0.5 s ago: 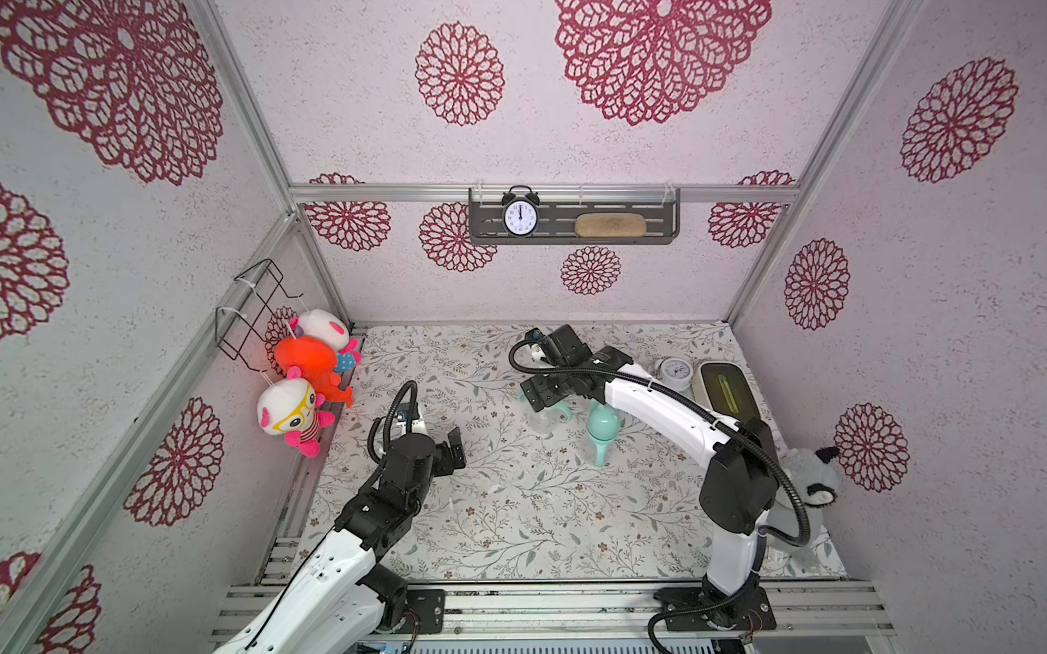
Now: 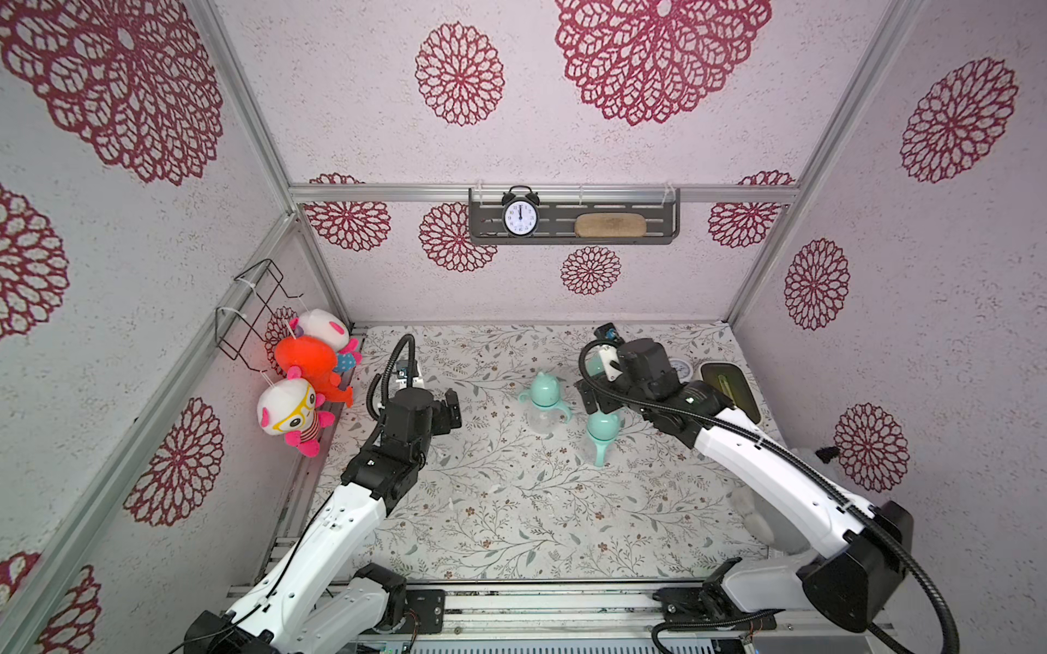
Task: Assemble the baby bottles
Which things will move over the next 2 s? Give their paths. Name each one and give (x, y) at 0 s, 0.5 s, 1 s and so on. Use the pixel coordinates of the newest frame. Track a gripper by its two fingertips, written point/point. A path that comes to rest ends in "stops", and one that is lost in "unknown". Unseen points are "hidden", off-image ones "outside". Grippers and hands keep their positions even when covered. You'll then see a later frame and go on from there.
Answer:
robot's left gripper: (405, 399)/(451, 393) (377, 407)/(419, 400) (369, 404)/(411, 398) stops
robot's right gripper: (577, 385)/(618, 367) (666, 399)/(714, 398) (689, 419)/(736, 428) (677, 424)/(721, 431) (682, 413)/(724, 422)

